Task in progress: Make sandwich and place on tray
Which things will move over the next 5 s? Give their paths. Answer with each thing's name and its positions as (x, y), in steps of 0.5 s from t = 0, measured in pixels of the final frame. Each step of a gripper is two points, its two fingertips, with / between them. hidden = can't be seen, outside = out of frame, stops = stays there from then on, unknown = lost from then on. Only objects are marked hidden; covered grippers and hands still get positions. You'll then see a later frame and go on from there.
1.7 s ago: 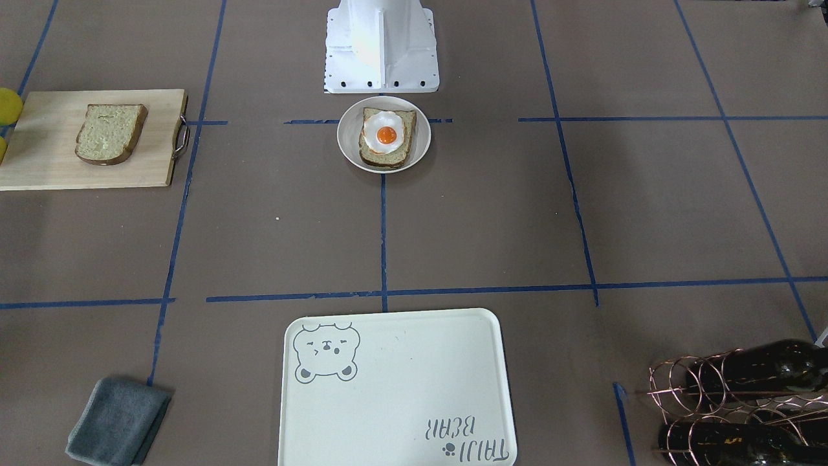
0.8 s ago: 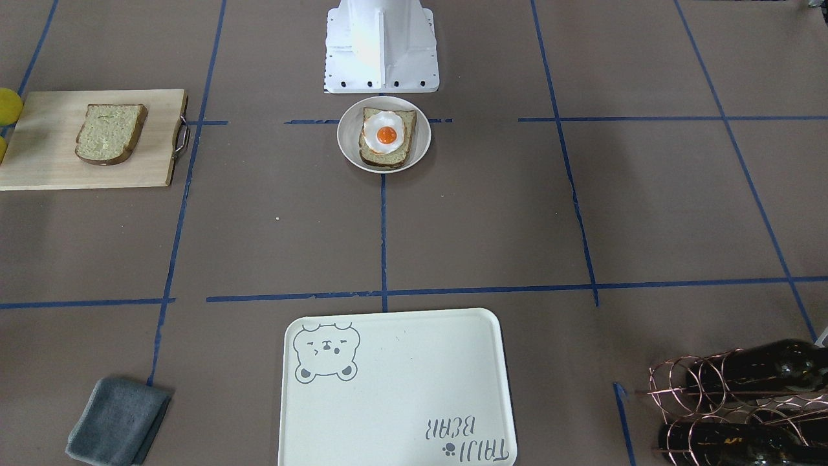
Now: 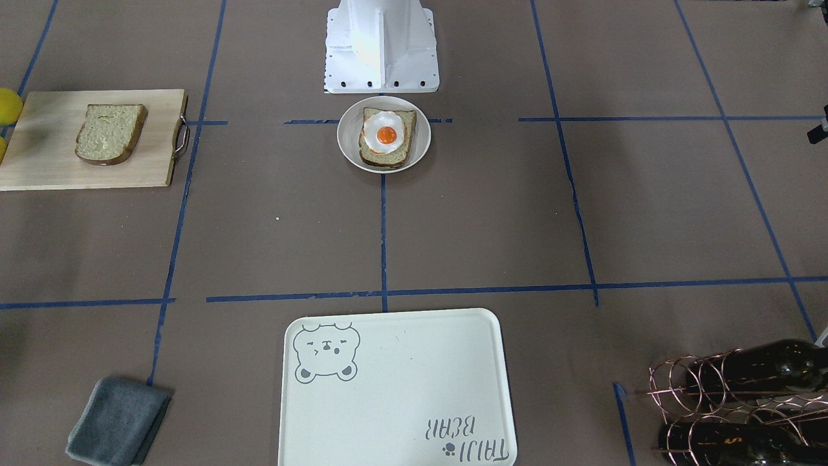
plain bread slice: (111, 133) (111, 133) (111, 133) (112, 133) (113, 133) (115, 133) (120, 132) (157, 132) (240, 132) (334, 133) (374, 132)
robot's right gripper: outside (64, 148)/(27, 159) (98, 140)/(65, 146) (98, 139)/(69, 141) (96, 140)/(77, 140) (91, 139)/(88, 139) (97, 132)/(95, 133) (126, 127)/(125, 128) (219, 138)/(218, 138) (316, 134)/(315, 135) (354, 131)/(353, 131)

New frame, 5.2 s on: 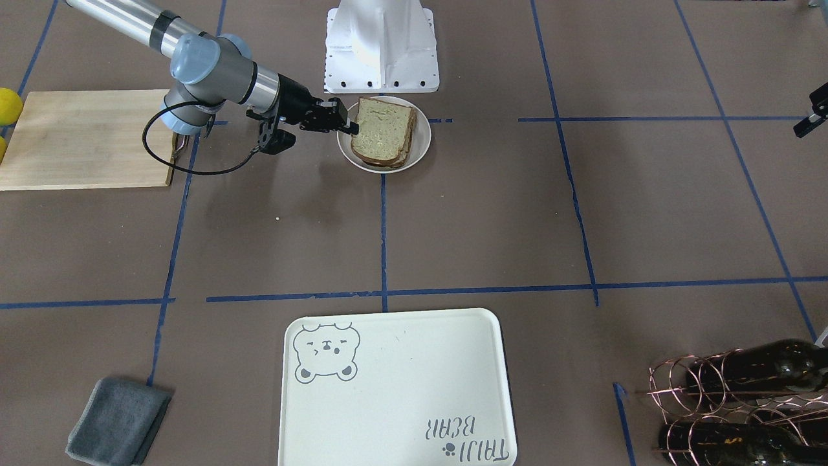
robot's left gripper: outside/(810, 128) outside/(808, 127) (804, 153)/(757, 130) (693, 150)/(654, 128) (578, 149)/(540, 135) (489, 144)/(455, 140) (447, 147)/(427, 146) (443, 148)/(426, 147) (438, 140)/(422, 140) (435, 135)/(422, 134) (427, 133)/(425, 133)
robot's right gripper: (357, 130)/(355, 131) (360, 130)/(359, 131) (361, 129)/(360, 130) (364, 126)/(357, 130) (334, 113)/(313, 127) (225, 148)/(205, 155) (199, 160)/(179, 164) stops

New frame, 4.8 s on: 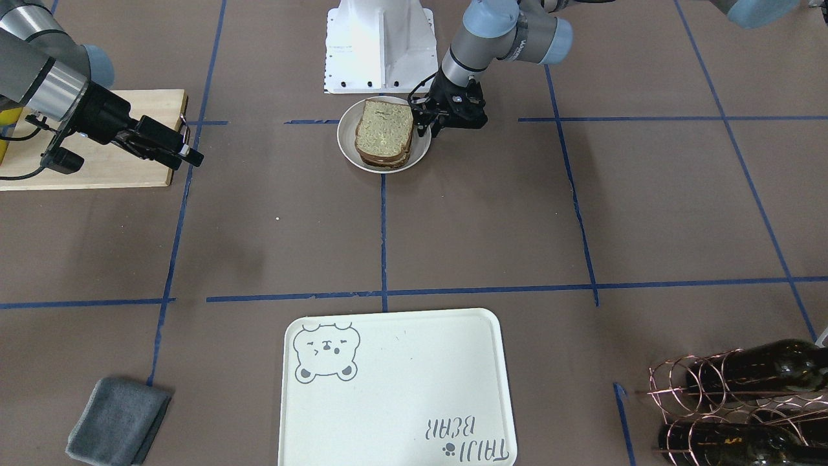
plain bread slice: (386, 131) (371, 133) (356, 135) (350, 179) (363, 267) (394, 350) (393, 382) (393, 398) (394, 404) stops
round white plate: (384, 135) (368, 137) (352, 139) (346, 183) (361, 271) (394, 352) (393, 384) (392, 399) stops
bread slice with egg topping: (387, 137) (371, 139) (355, 141) (348, 184) (361, 270) (394, 351) (393, 382) (392, 397) stops
robot's left gripper: (433, 134)/(422, 133) (424, 130)/(423, 130) (400, 118)/(399, 118) (386, 158)/(385, 158) (399, 248)/(398, 248) (422, 309)/(421, 311) (420, 342)/(419, 343) (421, 340)/(412, 351) (461, 309)/(449, 318) (558, 254)/(541, 255) (703, 235)/(680, 231)
robot's right gripper: (201, 162)/(181, 166) (200, 162)/(180, 166) (183, 160)/(163, 163) (144, 158)/(126, 161) (120, 145)/(103, 151) (112, 137)/(95, 144) (112, 137)/(95, 143) (112, 140)/(95, 146) (110, 143)/(92, 149) (67, 153)/(49, 159) (15, 172)/outside

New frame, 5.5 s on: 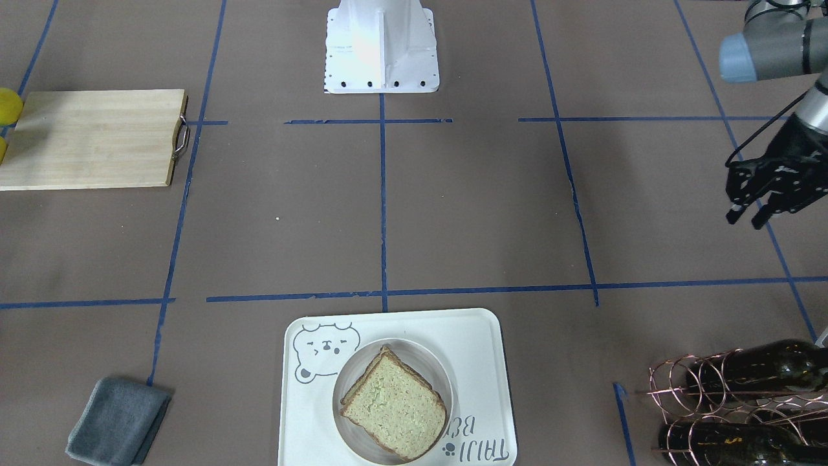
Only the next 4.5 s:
robot's left gripper: outside/(813, 205) outside outside outside outside outside outside outside stops

